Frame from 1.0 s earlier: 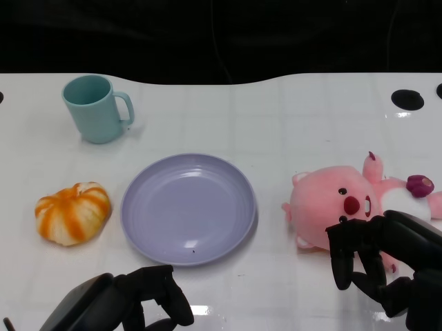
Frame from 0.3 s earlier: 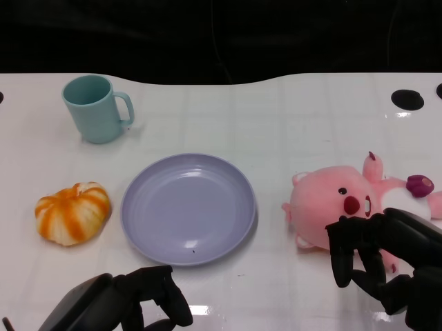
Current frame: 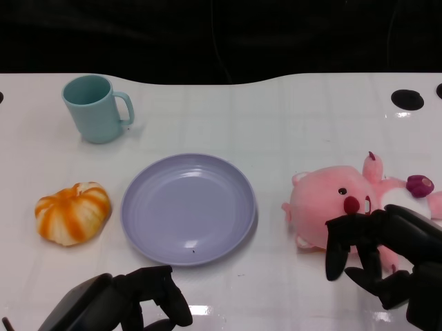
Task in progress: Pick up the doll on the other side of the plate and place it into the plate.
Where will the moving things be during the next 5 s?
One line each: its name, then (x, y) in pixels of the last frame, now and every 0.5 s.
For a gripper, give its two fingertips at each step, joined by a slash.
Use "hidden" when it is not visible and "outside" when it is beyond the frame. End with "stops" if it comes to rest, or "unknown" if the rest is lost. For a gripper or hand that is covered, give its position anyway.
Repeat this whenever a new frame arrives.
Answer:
pink plush doll: (360, 209) (360, 209) (360, 209) (360, 209) (360, 209) (357, 205) (358, 208) (357, 204) (342, 188) (293, 170) (225, 163)
left gripper: (172, 323)/(187, 323) (171, 323)/(185, 323) (168, 323)/(182, 323) (172, 323)/(187, 323) (175, 326)/(190, 327) (176, 326)/(191, 327) (177, 325)/(193, 325) (176, 325)/(192, 326) (181, 326)/(197, 328) (185, 328)/(202, 329) (191, 330)/(208, 330)
right gripper: (346, 270)/(331, 279) (330, 259)/(298, 213) (348, 252)/(320, 153) (357, 241)/(323, 152) (352, 232)/(322, 159) (343, 222)/(318, 159) (341, 218)/(322, 166) (345, 216)/(324, 172) (339, 204)/(319, 156) (304, 188)/(281, 140) (241, 179)/(214, 131)

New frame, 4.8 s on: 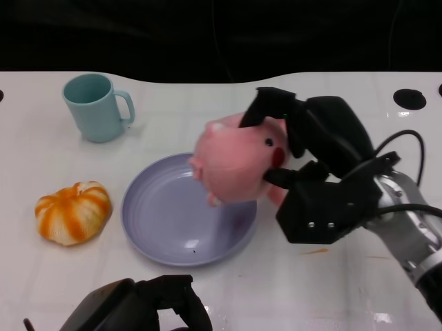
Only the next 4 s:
pink plush doll: (247, 159) (191, 169) (183, 174) (176, 179) stops
left gripper: (190, 330)/(207, 330) (193, 330)/(210, 330) (192, 330)/(209, 330) (191, 330)/(208, 330) (190, 329)/(206, 329) (188, 327)/(204, 327) (186, 325)/(201, 326) (179, 326)/(194, 327) (174, 328)/(189, 328)
right gripper: (264, 177)/(240, 127) (206, 182)/(175, 137) (198, 183)/(165, 130) (189, 185)/(155, 122) (224, 201)/(192, 148) (269, 221)/(240, 183) (309, 240)/(285, 217) (330, 255)/(312, 250) (346, 268)/(334, 277)

